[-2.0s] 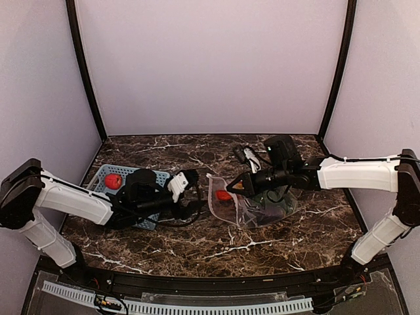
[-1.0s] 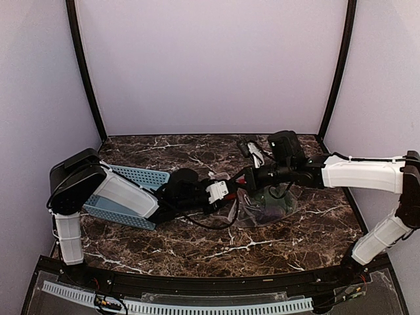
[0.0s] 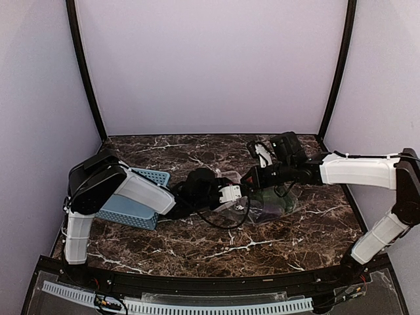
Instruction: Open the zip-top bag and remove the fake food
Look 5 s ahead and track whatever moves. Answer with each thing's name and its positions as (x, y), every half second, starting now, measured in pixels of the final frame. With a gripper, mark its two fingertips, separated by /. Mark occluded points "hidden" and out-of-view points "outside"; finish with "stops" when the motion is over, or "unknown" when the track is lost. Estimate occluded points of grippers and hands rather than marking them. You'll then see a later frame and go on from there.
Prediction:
clear zip-top bag: (257, 199) (258, 198) (258, 198) (258, 198) (249, 201) (247, 200) (244, 201) stops
orange-red toy mango: hidden hidden hidden hidden hidden (235, 196) (225, 185) (227, 183) (214, 158) (166, 135) (142, 171)
purple toy eggplant: (268, 211) (270, 210) (270, 210) (270, 211) (262, 212) (261, 213) (254, 216) stops
bunch of red toy fruit: (247, 185) (244, 186) (243, 187) (245, 187) (240, 186) (240, 187) (239, 191) stops
round green toy vegetable: (273, 198) (274, 198) (275, 198) (275, 198) (268, 199) (267, 199) (260, 202) stops
green toy cucumber: (287, 199) (289, 198) (290, 198) (289, 198) (283, 199) (282, 199) (277, 201) stops
robot's left gripper: (233, 183)/(235, 197) (234, 193)/(235, 207) (236, 187)/(238, 205) (236, 195)/(235, 206) (229, 193)/(230, 205) (225, 191)/(229, 202) (219, 181)/(225, 191) (223, 180)/(228, 190) (216, 150)/(223, 159) (151, 129)/(161, 129) (132, 172)/(142, 171)
robot's right gripper: (240, 182)/(241, 182) (231, 180)/(231, 180) (230, 177)/(231, 177) (231, 178)/(231, 178) (234, 178)/(234, 178) (235, 177)/(235, 177) (242, 177)/(242, 177) (241, 178)/(242, 178) stops

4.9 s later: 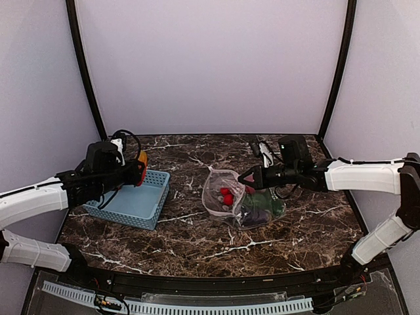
orange-red toy mango: (140, 168) (147, 183) (153, 197) (154, 196) (154, 196) (154, 196) hidden hidden (154, 196) stops
bunch of red toy fruit: (237, 193) (237, 193) (237, 193) (237, 193) (237, 192) (242, 191) (244, 190) (246, 186) (245, 186) (244, 187) (242, 187)
green toy cucumber: (276, 201) (276, 201) (276, 201) (276, 201) (276, 201) (276, 201) (276, 200) (275, 200) (273, 199) (270, 201) (266, 201)
robot's left gripper: (133, 166)/(143, 165) (141, 191)/(151, 190) (146, 190)/(159, 190) (140, 178)/(156, 179) (181, 172)/(193, 182) (215, 183)/(221, 196) (225, 191)/(230, 205) (227, 196)/(230, 215) (229, 202)/(232, 223) (231, 210)/(232, 235) (236, 210)/(237, 237)
robot's right gripper: (239, 179)/(240, 179) (239, 180)/(240, 179) (239, 180)/(240, 180) (239, 180)/(240, 180) (238, 179)/(238, 179) (233, 176)/(233, 176) (229, 177)/(231, 176) (263, 166)/(272, 167) (276, 192)/(286, 194) (277, 201)/(277, 201) (271, 204)/(271, 204)

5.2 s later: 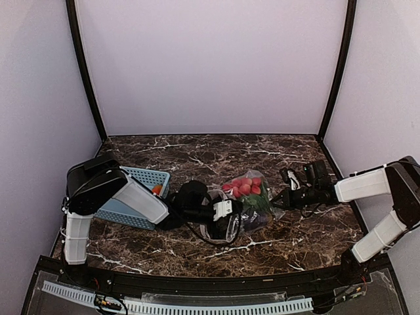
clear zip-top bag: (241, 207) (241, 207) (241, 205) (243, 203) (244, 202) (243, 205) (243, 205) (243, 205) (243, 205) (245, 205) (250, 204)
purple toy eggplant: (247, 219) (240, 221) (224, 216) (205, 210) (184, 202) (136, 184) (131, 196) (136, 201) hidden hidden (136, 201)
bunch of red toy fruit: (241, 188) (241, 188) (244, 188) (248, 187) (249, 188) stops
green toy cucumber: (264, 200) (268, 201) (271, 200) (273, 199) (275, 199) (276, 199) (276, 199) (276, 199) (276, 199) (275, 200) (274, 203)
robot's left gripper: (239, 208)/(240, 233) (230, 215)/(232, 233) (215, 209)/(219, 227) (202, 206)/(206, 224) (171, 201)/(180, 217) (125, 189)/(141, 191) (119, 201)/(135, 201) (121, 198)/(142, 200) (151, 187)/(167, 196) (193, 210)/(201, 218) (215, 204)/(222, 213)
robot's right gripper: (270, 204)/(270, 204) (277, 201)/(277, 201) (284, 196)/(284, 196) (290, 195)/(290, 195) (291, 195)/(291, 195) (291, 195)/(291, 195) (290, 195)/(291, 195) (290, 195)/(290, 195) (289, 195)/(289, 195) (289, 196)/(289, 196) (280, 206)/(284, 208)

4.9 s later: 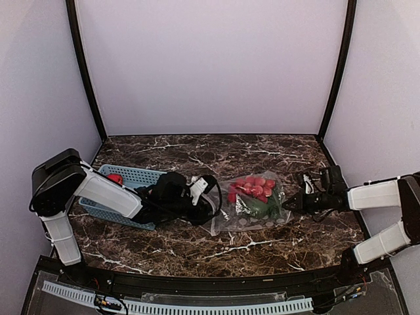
bunch of red toy fruit: (251, 189) (251, 189) (251, 189) (250, 189) (249, 189) (243, 193) (230, 197) (213, 197) (193, 196) (151, 187) (109, 178)
round green toy vegetable: (256, 207) (256, 207) (256, 208) (253, 208) (252, 210) (251, 214) stops
robot's left gripper: (212, 204)/(219, 213) (219, 203)/(227, 213) (225, 198)/(234, 209) (229, 200)/(238, 212) (233, 201)/(239, 209) (227, 209)/(228, 210) (216, 206)/(217, 208) (198, 210)/(199, 211) (183, 207)/(184, 208) (143, 173)/(144, 173) (100, 177)/(101, 176)
robot's right gripper: (283, 205)/(283, 206) (283, 188)/(291, 192) (278, 189)/(282, 191) (274, 193)/(274, 193) (272, 196)/(272, 196) (277, 197)/(277, 197) (285, 196)/(285, 196) stops

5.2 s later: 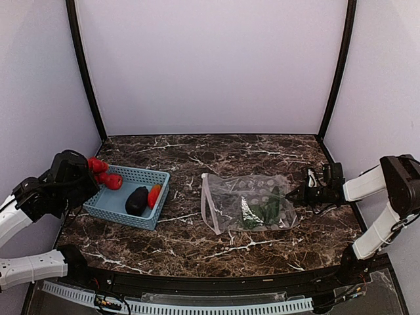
clear zip-top bag: (248, 203) (248, 203) (248, 203) (248, 203) (248, 203) (248, 203) (249, 205) (251, 208) (254, 215) (259, 217) (256, 218)
bunch of red toy fruit: (92, 174) (95, 186) (107, 195) (115, 198) (115, 198) (115, 198) (115, 198) (115, 198) (115, 198) hidden hidden
round green toy vegetable: (252, 217) (252, 217) (252, 217) (252, 217) (252, 217) (252, 217) (252, 218) (253, 221) (258, 226) (260, 227) (251, 227)
green toy cucumber: (273, 206) (273, 206) (273, 206) (273, 206) (273, 206) (273, 206) (272, 207) (272, 208) (273, 212) stops
robot's left gripper: (94, 183)/(95, 182) (96, 196)/(98, 194) (105, 198)/(111, 192) (112, 184)/(127, 170) (145, 177)/(160, 176) (188, 196)/(196, 202) (213, 205)/(217, 212) (233, 207)/(237, 222) (246, 213)/(248, 235) (256, 219)/(259, 242) (257, 219)/(260, 238)
robot's right gripper: (287, 196)/(287, 196) (287, 196)/(287, 196) (287, 196)/(287, 197) (287, 196)/(287, 196) (287, 196)/(287, 197) (286, 195)/(286, 195) (285, 196)/(285, 196) (280, 199)/(280, 199) (277, 203)/(278, 203) (275, 207)/(276, 207) (274, 208)/(274, 208)

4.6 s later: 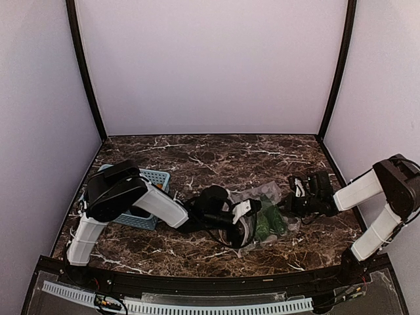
clear zip-top bag: (260, 218) (255, 217) (254, 216) (255, 212) (252, 210) (251, 211) (251, 211) (248, 211) stops
round green toy vegetable: (260, 227) (248, 227) (235, 222) (215, 212) (183, 195) (147, 175) (138, 183) (142, 185) hidden hidden hidden
green toy cucumber: (274, 215) (271, 215) (270, 214) (271, 211) (271, 210) (271, 210) (271, 210) (268, 211) (264, 212) (263, 212) (259, 215)
robot's left gripper: (256, 219)/(260, 241) (252, 220)/(255, 239) (230, 220)/(235, 238) (212, 209)/(220, 225) (179, 193)/(192, 204) (133, 176)/(150, 176) (128, 188)/(145, 187) (125, 184)/(147, 183) (168, 195)/(182, 204) (204, 211)/(212, 218) (226, 212)/(233, 218)
robot's right gripper: (275, 207)/(275, 208) (274, 208)/(275, 208) (282, 202)/(283, 202) (287, 200)/(288, 200) (288, 199)/(288, 199) (285, 198)/(290, 201) (282, 198)/(291, 203) (278, 202)/(286, 207) (276, 206)/(282, 209) (276, 208)/(281, 210) (270, 211)/(271, 212)

